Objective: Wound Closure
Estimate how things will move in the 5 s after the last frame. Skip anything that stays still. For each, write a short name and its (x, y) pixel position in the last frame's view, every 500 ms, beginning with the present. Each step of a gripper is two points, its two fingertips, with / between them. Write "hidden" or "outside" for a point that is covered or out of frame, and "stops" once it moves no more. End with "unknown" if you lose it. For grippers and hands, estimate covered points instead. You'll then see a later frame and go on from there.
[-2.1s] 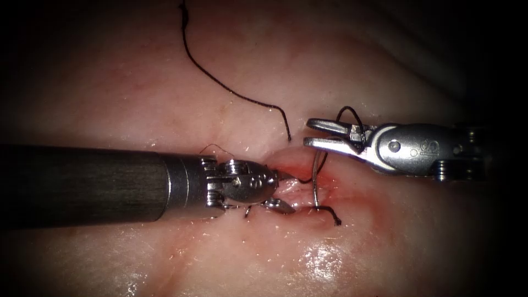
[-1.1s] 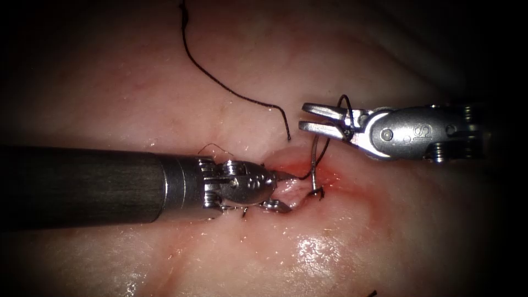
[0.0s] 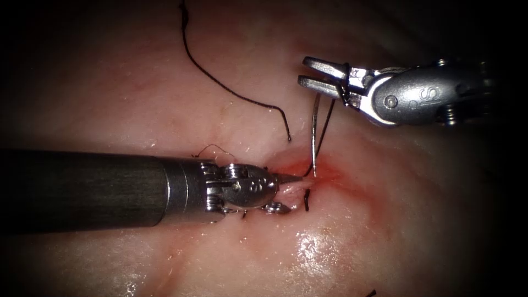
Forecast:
curved suture needle: (315, 128) (302, 140) (293, 169) (294, 177) (297, 170) (291, 166) (291, 162) (301, 152) (298, 147) (298, 144) (291, 142)
short black thread scrap: (307, 197) (307, 197) (310, 194) (312, 192) (315, 189) (320, 182) (324, 175) (331, 168) (329, 166) (323, 176) (321, 181)
left gripper: (302, 178)/(290, 210) (299, 177)/(291, 209) (295, 171)/(291, 206) (293, 169)/(290, 206) (298, 165)/(300, 198) (280, 197)/(280, 212) (286, 217)/(286, 227) (292, 219)/(292, 229) (286, 226)/(286, 236) (286, 234)/(286, 243) (285, 237)/(285, 245)
right gripper: (304, 60)/(299, 80) (290, 76)/(285, 95) (280, 112)/(274, 130) (279, 127)/(273, 144) (282, 125)/(276, 142) (279, 120)/(272, 136) (287, 114)/(277, 130) (299, 107)/(291, 123) (295, 100)/(288, 118) (291, 94)/(285, 112) (284, 87)/(276, 101)

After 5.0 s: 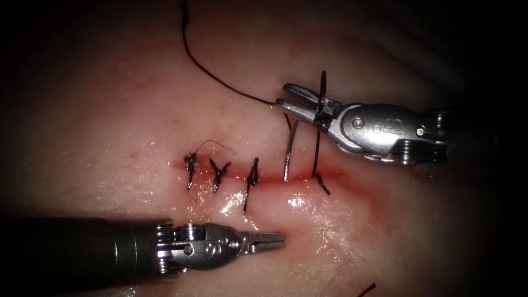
curved suture needle: (291, 142) (283, 139) (275, 139) (278, 146) (279, 151) (282, 160) (285, 175) (287, 191) (291, 216) (296, 231) (299, 221)
short black thread scrap: (321, 181) (323, 185) (328, 177) (331, 180) (332, 180) (334, 185) (333, 194) (333, 206) (331, 215) (330, 215) (328, 202)
left gripper: (285, 237)/(285, 245) (285, 238)/(285, 247) (285, 238)/(285, 247) (285, 238)/(285, 247) (285, 237)/(285, 247) (285, 239)/(285, 249) (285, 242)/(285, 251) (284, 246)/(284, 255) (281, 246)/(281, 255) (280, 243)/(280, 252) (279, 240)/(279, 249)
right gripper: (284, 87)/(276, 101) (266, 80)/(257, 94) (262, 80)/(256, 91) (266, 95)/(263, 104) (271, 106)/(270, 112) (272, 115)/(272, 122) (272, 131)/(272, 138) (272, 149)/(272, 156) (269, 177)/(272, 183) (269, 195)/(273, 201) (274, 196)/(274, 205)

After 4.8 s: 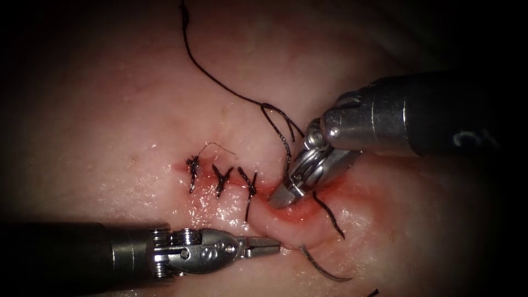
curved suture needle: (299, 234) (299, 200) (297, 198) (297, 196) (297, 189) (300, 188) (305, 188) (298, 175) (291, 161) (281, 150) (269, 141)
short black thread scrap: (329, 213) (326, 186) (327, 186) (327, 182) (331, 177) (334, 176) (339, 177) (337, 173) (335, 169) (334, 169) (335, 173)
left gripper: (280, 242)/(280, 250) (279, 238)/(279, 247) (277, 241)/(277, 250) (277, 243)/(277, 252) (285, 204)/(291, 249) (303, 192)/(310, 241) (316, 198)/(318, 212) (307, 188)/(310, 202) (299, 178)/(302, 192) (289, 167)/(292, 180) (278, 152)/(279, 164)
right gripper: (271, 199)/(275, 205) (278, 192)/(273, 204) (297, 146)/(295, 169) (285, 149)/(285, 170) (283, 150)/(280, 170) (291, 148)/(289, 168) (312, 154)/(316, 171) (325, 185)/(327, 200) (337, 216)/(338, 228) (340, 234)/(339, 244) (328, 231)/(327, 241)

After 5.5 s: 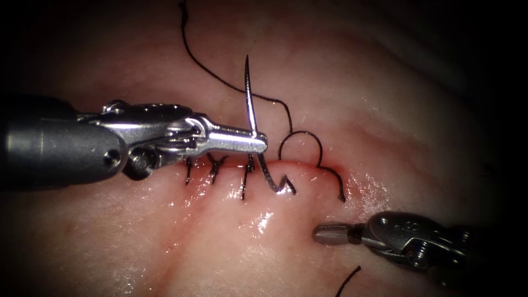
curved suture needle: (257, 132) (227, 110) (198, 89) (177, 83) (169, 101) (161, 119) (153, 137) (148, 152) (148, 158) stops
long black suture thread: (268, 113) (260, 97) (252, 82) (247, 74) (245, 78) (244, 82) (241, 87) (238, 91) stops
short black thread scrap: (336, 178) (340, 177) (343, 176) (346, 175) (346, 174) (347, 174) (347, 173) (347, 172) (352, 169) (413, 180) (429, 183)
left gripper: (266, 138)/(266, 148) (239, 119)/(239, 134) (211, 101)/(212, 120) (188, 100)/(190, 121) (172, 127)/(175, 146) (156, 153)/(160, 171) (142, 177)/(147, 194) (136, 193)/(141, 211) (135, 199)/(140, 217) stops
right gripper: (316, 229)/(314, 238) (317, 229)/(316, 238) (318, 230)/(317, 239) (322, 230)/(321, 240) (332, 228)/(329, 242) (341, 227)/(337, 245) (355, 211)/(349, 238) (362, 177)/(353, 214) (364, 178)/(360, 193) (423, 194)/(423, 203) (437, 194)/(437, 203)

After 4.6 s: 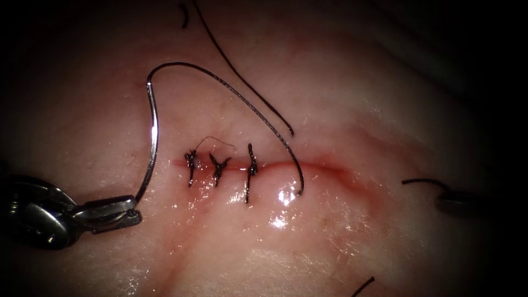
short black thread scrap: (428, 182) (430, 183) (435, 180) (457, 163) (422, 153) (408, 212) (414, 210) (417, 207) (416, 205) (416, 205) hidden
right gripper: (438, 197)/(438, 206) (436, 193)/(436, 202) (440, 188)/(437, 201) (464, 179)/(446, 215) (405, 169)/(403, 174) (386, 207)/(389, 248) (434, 226)/(433, 242) (443, 210)/(440, 215) (397, 191)/(389, 220) (337, 179)/(331, 219) (312, 171)/(304, 214)

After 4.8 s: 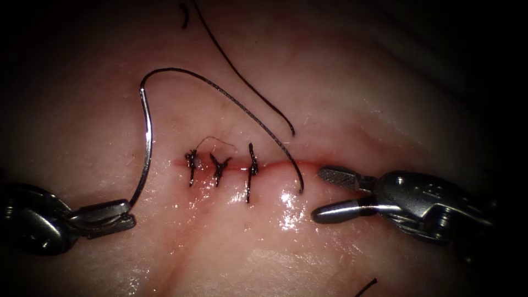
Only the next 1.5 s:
long black suture thread: (235, 95) (233, 93) (227, 126) (220, 159)
right gripper: (318, 172)/(312, 216) (302, 168)/(293, 210) (264, 220)/(258, 246) (227, 271)/(224, 283)

